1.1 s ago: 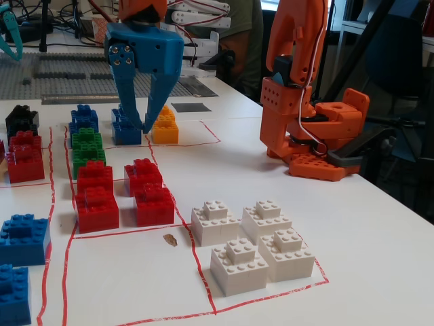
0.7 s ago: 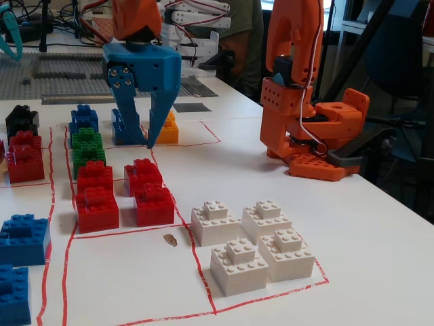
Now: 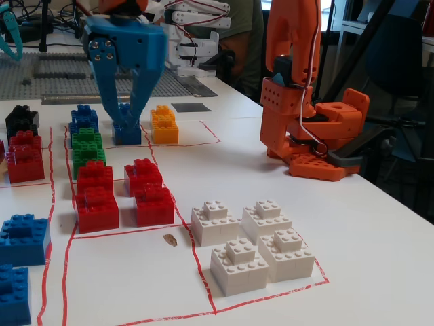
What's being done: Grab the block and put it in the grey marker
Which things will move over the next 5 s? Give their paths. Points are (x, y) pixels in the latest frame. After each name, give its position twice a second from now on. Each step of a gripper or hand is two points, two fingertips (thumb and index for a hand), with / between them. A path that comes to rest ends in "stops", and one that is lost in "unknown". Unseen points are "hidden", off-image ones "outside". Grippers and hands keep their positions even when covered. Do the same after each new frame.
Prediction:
green block: (89, 163) (89, 163) (89, 163) (89, 163) (89, 163) (89, 163) (90, 163) (92, 160) (94, 136) (107, 101) (140, 91)
gripper: (124, 133)/(124, 133) (97, 123)/(117, 123) (113, 135)/(145, 132) (112, 165)/(139, 159) (112, 165)/(142, 159) (108, 166)/(137, 160) (114, 174)/(146, 167) (108, 177)/(131, 173) (107, 159)/(130, 155) (113, 97)/(134, 97) (154, 83)/(171, 82)

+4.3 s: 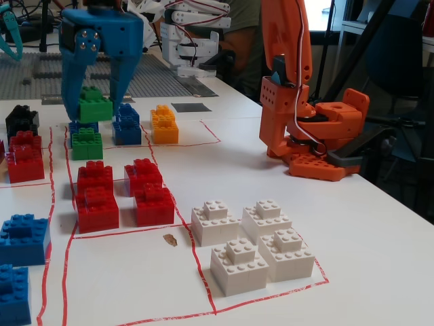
green block: (94, 105) (127, 95) (159, 85) (186, 80) (190, 93) (192, 98) stops
human hand: outside outside outside outside outside outside outside (2, 120)/(44, 112) (7, 115)/(50, 109) (10, 106)/(33, 104) (4, 103)/(17, 97)
gripper: (109, 124)/(132, 122) (140, 91)/(158, 90) (172, 85)/(187, 84) (190, 90)/(204, 90) (192, 102)/(205, 101) (197, 106)/(209, 105) (204, 107)/(227, 104) (193, 84)/(217, 83) (157, 57)/(164, 58) (144, 93)/(144, 93) (131, 118)/(131, 118)

